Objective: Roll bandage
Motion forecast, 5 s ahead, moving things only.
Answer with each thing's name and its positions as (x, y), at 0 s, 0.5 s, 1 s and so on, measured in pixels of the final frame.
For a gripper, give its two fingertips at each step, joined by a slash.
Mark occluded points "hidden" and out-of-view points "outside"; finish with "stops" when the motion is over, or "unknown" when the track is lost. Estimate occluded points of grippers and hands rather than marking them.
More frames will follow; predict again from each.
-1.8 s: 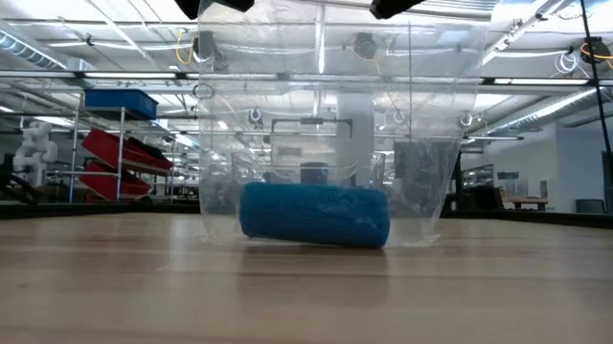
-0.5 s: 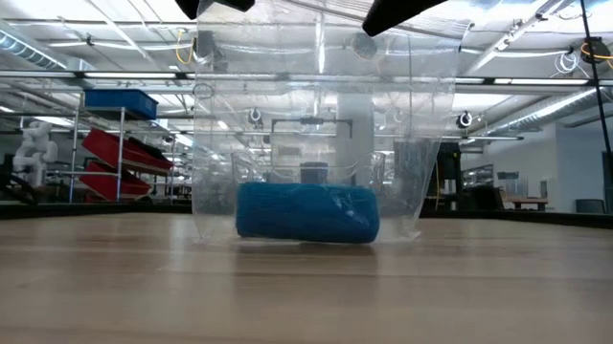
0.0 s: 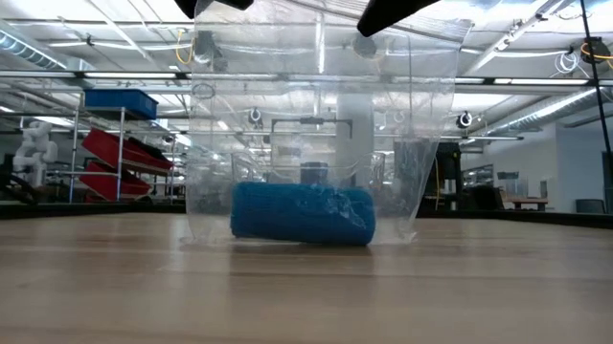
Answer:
blue bandage roll: (303, 213) (306, 213) (300, 213) (294, 212) (296, 213) (298, 211) (302, 213) (301, 212) (303, 210) (318, 205) (306, 206)
clear zip bag: (319, 120) (320, 120) (313, 121) (308, 121) (308, 121) (310, 119) (318, 119) (318, 119) (326, 122) (331, 117) (328, 115)
robot's left gripper: (253, 7)/(253, 7) (253, 6)/(253, 6) (253, 8)/(253, 8) (252, 6)/(252, 6) (252, 6)/(252, 6) (252, 6)/(252, 6) (252, 6)/(252, 6) (251, 6)/(251, 6) (263, 14)/(260, 7) outside (297, 4)/outside
robot's right gripper: (363, 31)/(363, 31) (348, 37)/(344, 35) (339, 58)/(339, 58) (336, 51)/(332, 47) (322, 41)/(321, 39) (325, 40)/(325, 40) (311, 27)/(311, 26) (310, 31)/(310, 31) (315, 40)/(315, 40) (325, 3)/(325, 3) outside

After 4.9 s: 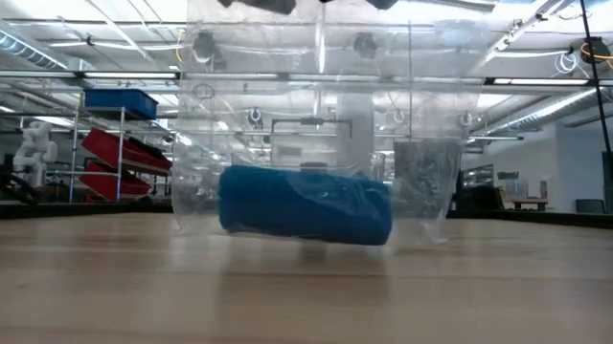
blue bandage roll: (305, 205) (313, 208) (321, 210) (314, 214) (315, 214) (316, 213) (319, 210) (325, 211) stops
clear zip bag: (328, 115) (333, 116) (338, 117) (344, 118) (341, 118) (336, 118) (334, 117) (341, 116) (349, 115) stops
robot's left gripper: (292, 8)/outside outside outside outside outside outside outside outside outside stops
robot's right gripper: outside outside outside outside/(294, 6) outside outside outside outside outside (449, 4)/(449, 4) (498, 1)/(498, 1)

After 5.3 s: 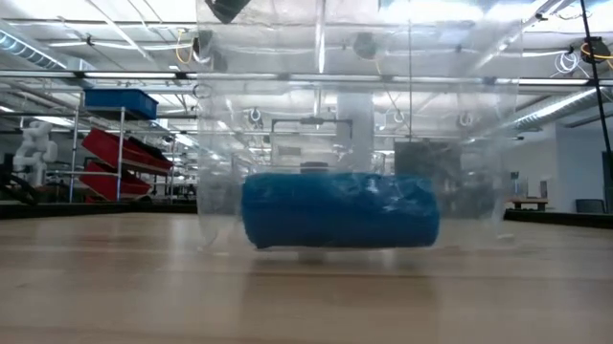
blue bandage roll: (339, 210) (307, 220) (313, 217) (315, 215) (318, 213) (316, 213) (313, 213) (317, 208) (323, 207) (317, 216) (321, 214)
clear zip bag: (356, 115) (337, 119) (342, 118) (340, 118) (338, 117) (336, 118) (334, 118) (331, 114) (339, 114) (347, 122) (344, 119)
robot's right gripper: outside outside outside outside outside outside (349, 7)/(347, 12) (328, 9)/(327, 11) outside outside outside

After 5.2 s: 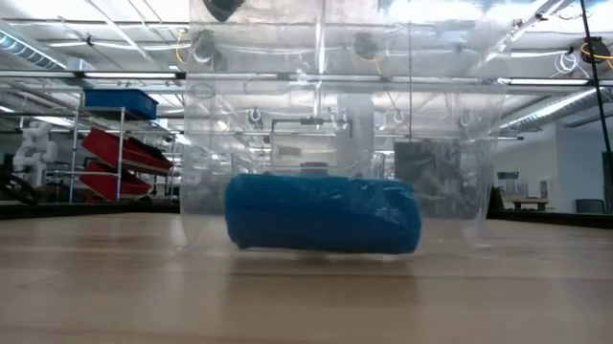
blue bandage roll: (323, 213) (314, 218) (321, 211) (277, 202) (282, 179) (303, 152) (314, 154) (294, 189) (305, 202) stops
clear zip bag: (343, 118) (349, 120) (342, 116) (313, 112) (310, 109) (314, 105) (316, 123) (309, 157) (311, 170) stops
robot's left gripper: outside outside outside outside (281, 9)/(281, 9) (292, 38)/(292, 38) (288, 76)/(288, 76) (283, 118)/(283, 118) (279, 142)/(280, 143) (284, 134)/(289, 136) (275, 122)/(280, 125)
robot's right gripper: outside outside (302, 1)/(302, 2) (359, 29)/(359, 29) (349, 11)/(349, 11) (348, 31)/(348, 31) (340, 77)/(340, 77) (344, 138)/(344, 138) (348, 132)/(348, 132) (348, 136)/(349, 135) (359, 144)/(363, 144)

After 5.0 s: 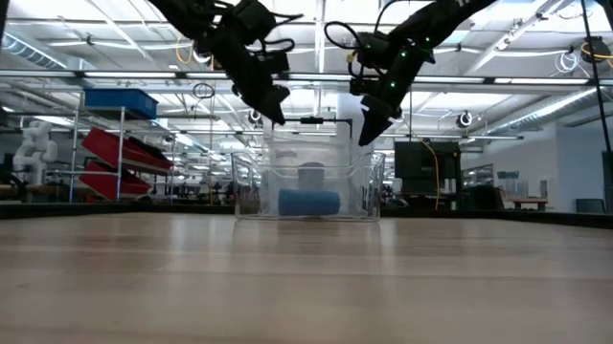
robot's left gripper: (275, 122)/(280, 125) (269, 84)/(274, 84) (251, 59)/(255, 56) (219, 50)/(221, 44) (206, 74)/(208, 66) (205, 79)/(207, 71) (209, 75)/(211, 68) (194, 77)/(193, 69) (196, 71)/(191, 64) (188, 91)/(184, 84) (177, 89)/(173, 82)
robot's right gripper: (359, 144)/(363, 144) (385, 144)/(390, 145) (367, 72)/(368, 73) outside outside (437, 6)/(437, 6) outside (468, 15)/(468, 15) (462, 37)/(462, 37) (456, 55)/(456, 55) (473, 40)/(473, 40)

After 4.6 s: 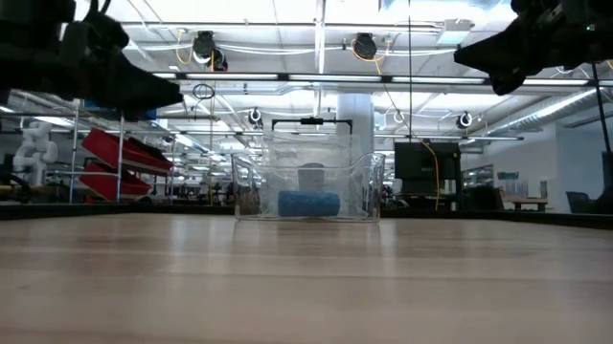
robot's left gripper: (184, 95)/(180, 88) (176, 89)/(172, 81) (173, 96)/(168, 88) (171, 94)/(164, 85) (169, 92)/(164, 86) (157, 75)/(157, 74) (151, 79)/(151, 79) (152, 88)/(152, 88) (155, 89)/(153, 88) (156, 107)/(157, 107) (156, 107)/(157, 106)
robot's right gripper: (454, 55)/(454, 55) (478, 36)/(478, 36) (486, 40)/(486, 40) (478, 64)/(478, 64) (479, 94)/(479, 94) (481, 92)/(481, 92) (481, 88)/(481, 88) (480, 93)/(480, 93) stops

